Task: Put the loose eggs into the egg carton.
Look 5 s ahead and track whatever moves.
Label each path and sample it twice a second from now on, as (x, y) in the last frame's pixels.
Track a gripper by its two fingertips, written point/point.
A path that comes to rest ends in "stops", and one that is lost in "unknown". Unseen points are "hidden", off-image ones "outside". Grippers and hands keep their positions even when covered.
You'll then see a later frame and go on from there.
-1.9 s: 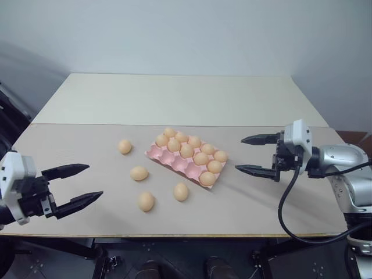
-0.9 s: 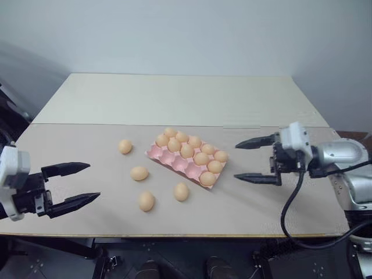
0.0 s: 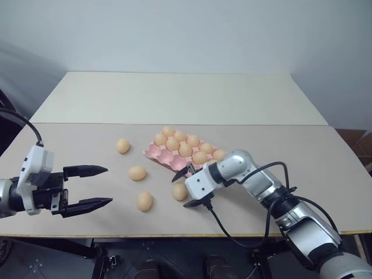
brown egg: (180, 192) (179, 191) (184, 182) (190, 173) (192, 170) (193, 170) (195, 170) (196, 170) (196, 170) (197, 172) (199, 172)
brown egg: (145, 201) (145, 201) (145, 201) (145, 201) (145, 201) (146, 200) (147, 200) (155, 182) (176, 156) (183, 161) (186, 163)
brown egg: (123, 146) (123, 146) (123, 146) (123, 146) (123, 146) (124, 146) (127, 145) (129, 144) (130, 144) hidden (131, 144)
left gripper: (108, 170)/(113, 199) (112, 171)/(116, 202) (112, 167)/(116, 197) (112, 162)/(116, 192) (102, 165)/(108, 194) (113, 175)/(118, 204) (144, 185)/(146, 214) (166, 172)/(168, 193) (183, 147)/(189, 162) (180, 132)/(190, 152) (124, 144)/(134, 169)
right gripper: (171, 182)/(183, 206) (171, 184)/(177, 201) (182, 167)/(186, 188) (193, 150)/(194, 176) (231, 146)/(231, 174) (253, 148)/(252, 177) (251, 148)/(251, 177) (250, 148)/(249, 178) (249, 146)/(246, 175) stops

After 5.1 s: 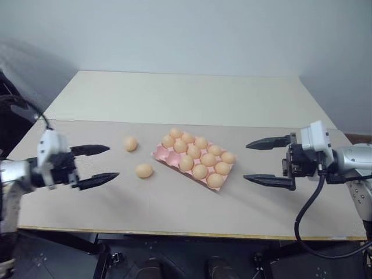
brown egg: (145, 170) (145, 170) (149, 166) (159, 156) (169, 146) (170, 158) stops
left gripper: (110, 148)/(120, 173) (106, 154)/(116, 179) (129, 153)/(137, 175) (154, 146)/(160, 163) (179, 138)/(182, 150) (179, 134)/(187, 155) (115, 132)/(127, 156) (87, 153)/(103, 177) (106, 145)/(124, 160) (129, 138)/(148, 145) (135, 138)/(148, 142)

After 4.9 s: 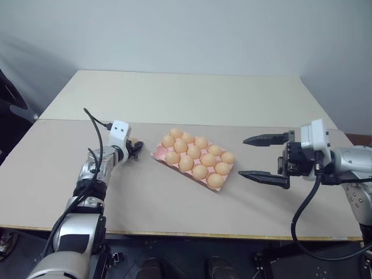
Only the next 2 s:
brown egg: (132, 144) (158, 136) (161, 151) stops
left gripper: (128, 139)/(142, 143) (165, 130)/(172, 138) (164, 133)/(177, 148) (122, 140)/(134, 161) (97, 144)/(108, 169)
right gripper: (242, 142)/(238, 172) (242, 140)/(237, 170) (243, 139)/(237, 169) (246, 144)/(242, 174) (248, 147)/(245, 177)

